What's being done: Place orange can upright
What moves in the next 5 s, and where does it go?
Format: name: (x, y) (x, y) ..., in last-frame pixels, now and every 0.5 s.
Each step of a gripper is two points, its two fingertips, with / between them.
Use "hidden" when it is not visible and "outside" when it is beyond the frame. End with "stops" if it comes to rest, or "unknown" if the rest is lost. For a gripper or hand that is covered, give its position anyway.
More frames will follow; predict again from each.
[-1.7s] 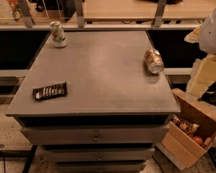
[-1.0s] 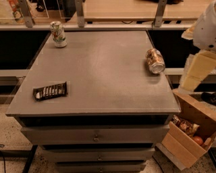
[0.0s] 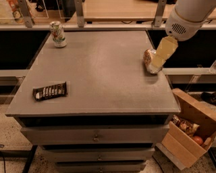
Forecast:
orange can: (153, 61) (154, 61) (155, 61) (155, 61) (154, 61) (154, 61) (155, 61) (155, 61) (155, 61) (155, 61) (149, 54)
robot gripper: (152, 70)/(171, 32) (148, 64)/(175, 34) (143, 58)/(178, 37) (138, 54)/(178, 40) (136, 55)/(174, 45) (134, 57)/(171, 49) (135, 60)/(168, 53) (138, 63)/(165, 56) (142, 63)/(162, 56) (143, 62)/(161, 55) (136, 56)/(151, 48)

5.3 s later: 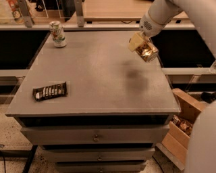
orange can: (144, 48) (136, 47) (136, 47) (138, 50) (139, 52) (141, 54) (141, 56) (144, 58) (145, 58) (148, 60) (154, 62)
robot gripper: (130, 49)/(142, 41) (123, 48)/(132, 38) (124, 48)/(132, 37) (126, 50)/(133, 38) (128, 53)/(135, 39) (131, 55)/(138, 40) (132, 56)/(139, 40) (134, 57)/(141, 42) (136, 56)/(144, 42) (140, 58)/(147, 44) (146, 59)/(154, 45)

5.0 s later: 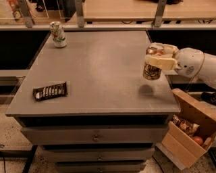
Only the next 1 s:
orange can: (154, 62) (158, 68) (158, 76)
robot gripper: (146, 59)/(154, 45) (152, 67)/(159, 48) (157, 80)/(165, 48)

